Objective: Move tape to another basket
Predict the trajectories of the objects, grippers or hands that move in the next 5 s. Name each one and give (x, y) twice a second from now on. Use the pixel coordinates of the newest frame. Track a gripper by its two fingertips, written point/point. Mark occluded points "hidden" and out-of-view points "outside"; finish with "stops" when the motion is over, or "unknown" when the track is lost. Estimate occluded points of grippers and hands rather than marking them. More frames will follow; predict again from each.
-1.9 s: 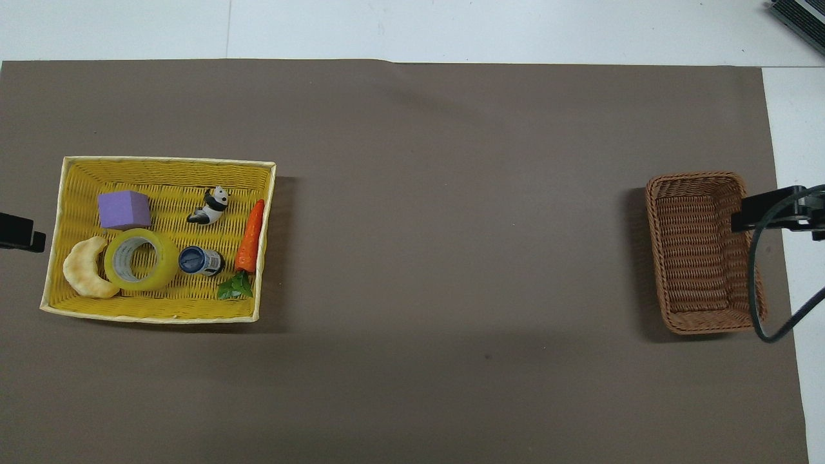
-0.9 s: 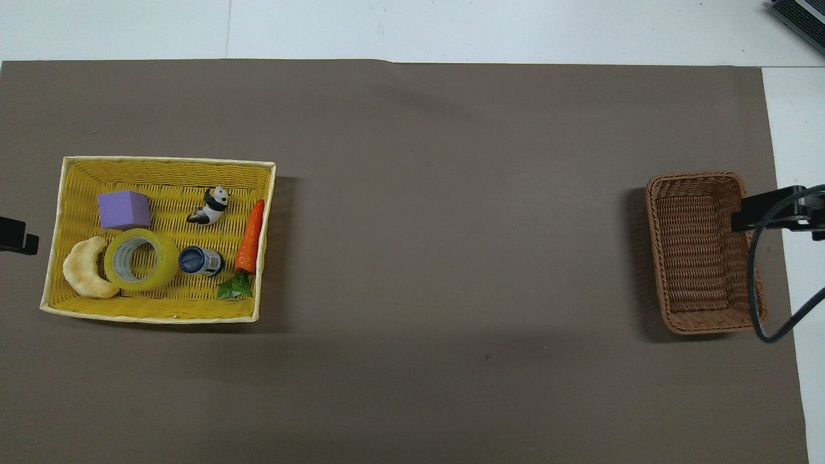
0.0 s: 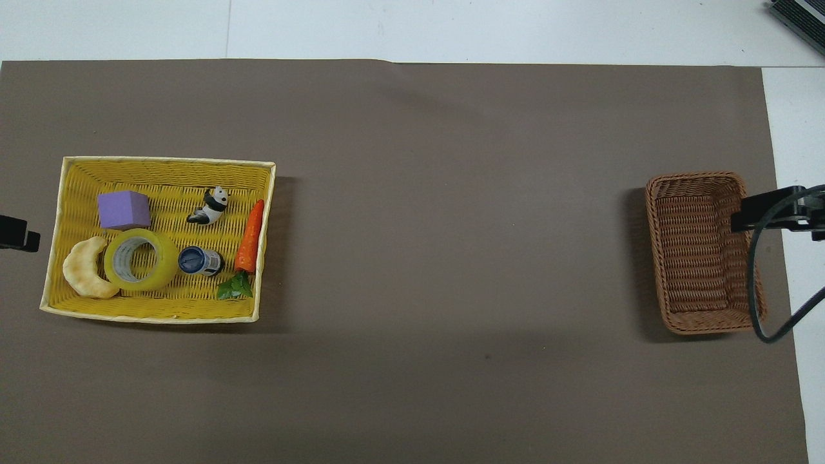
yellow tape roll: (142, 259) (142, 259) (142, 259) (142, 259) (142, 259) (142, 259) (142, 259) (142, 259) (142, 259) (138, 258) (117, 243)
robot's left gripper: (29, 241)/outside (22, 251)/outside (36, 246)/outside (61, 245)/(4, 242) (103, 251)/(53, 248) (117, 258)/(69, 255) (124, 259)/(82, 257) (128, 259)/(91, 257) (129, 263)/(109, 263) (116, 256)/(105, 256) (85, 236)/(72, 237)

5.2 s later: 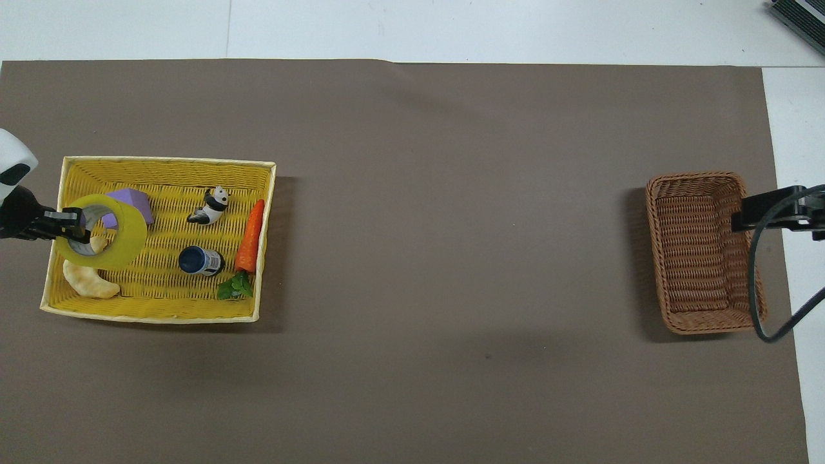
yellow tape roll: (103, 232) (86, 222) (168, 217) (269, 225) (361, 242) (435, 269) (467, 255) (479, 259) (505, 264) (518, 264) (526, 263)
robot's left gripper: (56, 229)/(42, 230) (107, 222)/(93, 224) (207, 224)/(193, 227) (303, 237)/(289, 240) (372, 270)/(358, 274) (414, 276)/(401, 281) (444, 262)/(431, 266) (462, 266)/(449, 271) (483, 267)/(470, 272) (494, 270)/(480, 275) (512, 255)/(480, 268)
robot's right gripper: (814, 231)/(739, 223) (815, 231)/(739, 223) (824, 230)/(748, 223) (799, 224)/(725, 222) (656, 223)/(597, 227) (568, 243)/(517, 247) (559, 259)/(511, 262) (561, 262)/(515, 265) (562, 265)/(519, 270) (544, 270)/(529, 271) (548, 266)/(546, 266)

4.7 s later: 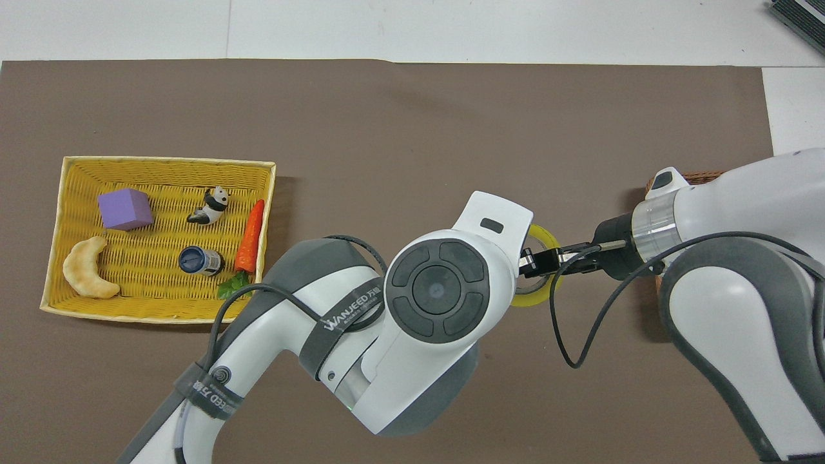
yellow tape roll: (522, 266) (530, 260) (573, 247) (641, 239) (694, 237) (708, 245) stops
robot's left gripper: (498, 269)/(485, 274) (523, 246)/(468, 268) (449, 211)/(390, 243) (325, 168)/(271, 197) (197, 162)/(139, 175) (135, 186)/(75, 184) (89, 213)/(17, 206) (80, 227)/(6, 219) stops
robot's right gripper: (543, 269)/(532, 270) (552, 265)/(550, 265) (586, 252)/(585, 251) (689, 247)/(687, 247) (706, 242)/(705, 242) (717, 250)/(715, 250) (721, 248)/(709, 247) (747, 237)/(708, 235) (741, 209)/(694, 204) (738, 223)/(679, 221) (784, 234)/(716, 235)

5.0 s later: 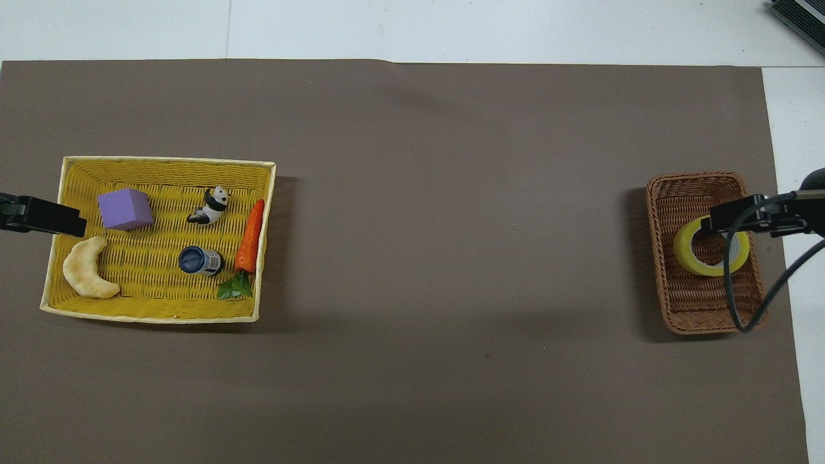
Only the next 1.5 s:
robot's right gripper: (786, 234)/(717, 235) outside/(755, 239) outside/(765, 240) outside/(772, 238)

